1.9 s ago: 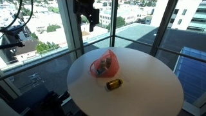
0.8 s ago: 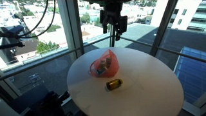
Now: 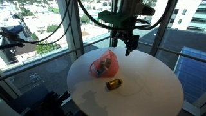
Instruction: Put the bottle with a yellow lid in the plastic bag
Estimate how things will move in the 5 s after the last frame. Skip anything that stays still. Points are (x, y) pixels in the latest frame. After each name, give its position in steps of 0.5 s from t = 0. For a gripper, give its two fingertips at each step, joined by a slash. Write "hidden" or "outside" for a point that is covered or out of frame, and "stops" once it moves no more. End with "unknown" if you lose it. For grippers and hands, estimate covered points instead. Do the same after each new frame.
amber bottle with yellow lid: (114, 84) (114, 84) (114, 84) (114, 84) (114, 84) (114, 84) (115, 85) (115, 85) (110, 75) (105, 67) (102, 64)
gripper: (126, 56)/(115, 48) (125, 62)/(115, 53) (125, 72)/(115, 64) (127, 79)/(117, 72) (125, 79)/(115, 72) (123, 84)/(114, 76) (121, 89)/(112, 82) (117, 89)/(112, 85) (115, 79)/(109, 76) (109, 69)/(103, 67) (105, 66)/(100, 64)

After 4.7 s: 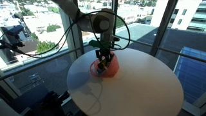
amber bottle with yellow lid: (102, 63) (101, 65) (103, 65) (105, 65) (107, 65) (108, 64) stops
gripper: (107, 66)/(101, 64) (104, 67)/(99, 65) (105, 69)/(100, 66) (108, 67)/(104, 65) (109, 68)/(104, 65) (111, 68)/(103, 63) (111, 65)/(102, 60) (117, 62)/(107, 59) (121, 61)/(111, 57) (122, 61)/(111, 58) (125, 63)/(115, 61)

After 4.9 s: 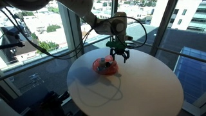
gripper: (125, 63)/(115, 60) (124, 60)/(115, 58) (123, 60)/(113, 59) (124, 63)/(114, 62) (123, 64)/(117, 63) (120, 63)/(119, 63) (120, 60)/(120, 60) (121, 55)/(121, 55) (119, 53)/(119, 53) (117, 57)/(110, 56) (112, 58)/(101, 56)

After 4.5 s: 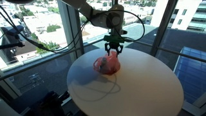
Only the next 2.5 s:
gripper: (117, 57)/(109, 56) (112, 58)/(101, 56) (107, 57)/(96, 54) (104, 55)/(93, 52) (104, 53)/(93, 49) (104, 53)/(93, 49)

